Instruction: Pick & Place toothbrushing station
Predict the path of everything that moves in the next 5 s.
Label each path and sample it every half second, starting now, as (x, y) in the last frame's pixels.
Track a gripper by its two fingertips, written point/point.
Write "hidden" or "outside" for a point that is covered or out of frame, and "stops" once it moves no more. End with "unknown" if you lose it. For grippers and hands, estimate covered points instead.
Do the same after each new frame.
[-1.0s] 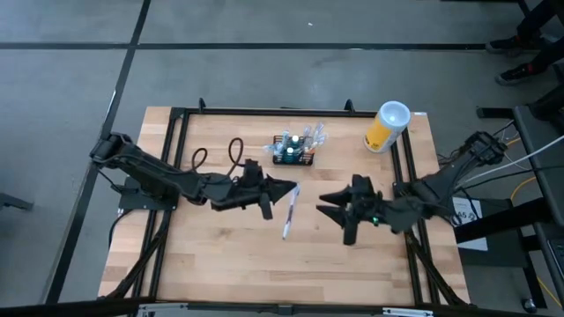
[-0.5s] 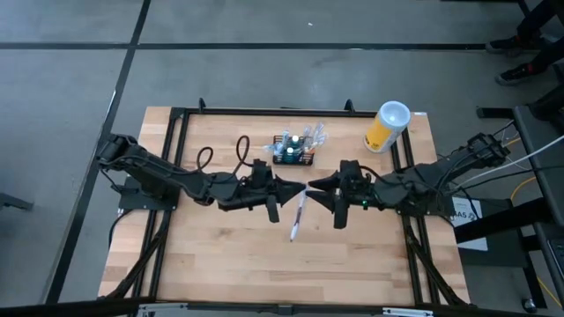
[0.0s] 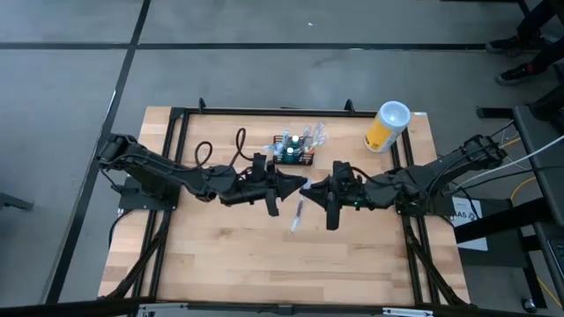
wrapped toothbrush: (300, 205) (298, 190) (307, 146) (311, 133) stops
robot's left gripper: (308, 180)/(308, 180) (290, 148)/(291, 152) (251, 137)/(255, 147) (249, 145)/(254, 155) (249, 143)/(254, 153) (245, 142)/(250, 152) (244, 146)/(249, 155) (239, 148)/(244, 159) (241, 157)/(242, 169) (244, 134)/(246, 143) (238, 131)/(241, 139)
robot's right gripper: (299, 191)/(300, 188) (299, 181)/(300, 180) (310, 118)/(311, 118) (319, 104)/(319, 103) (311, 118)/(312, 118) (306, 123)/(307, 123) (306, 126)/(309, 124) (303, 129)/(311, 124) (309, 144)/(312, 135) (334, 160)/(335, 150) (341, 166)/(344, 156)

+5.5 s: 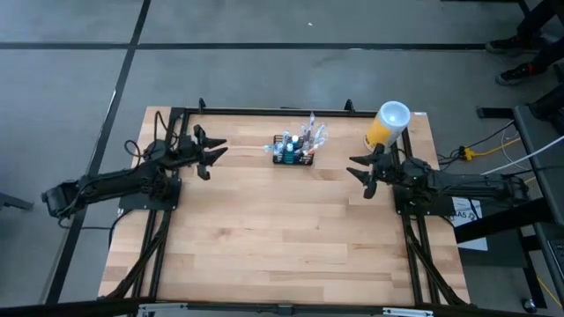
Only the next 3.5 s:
robot's left gripper: (228, 141)/(229, 147) (233, 157)/(235, 163) (229, 163)/(230, 169) (222, 162)/(223, 168) (220, 155)/(222, 161) stops

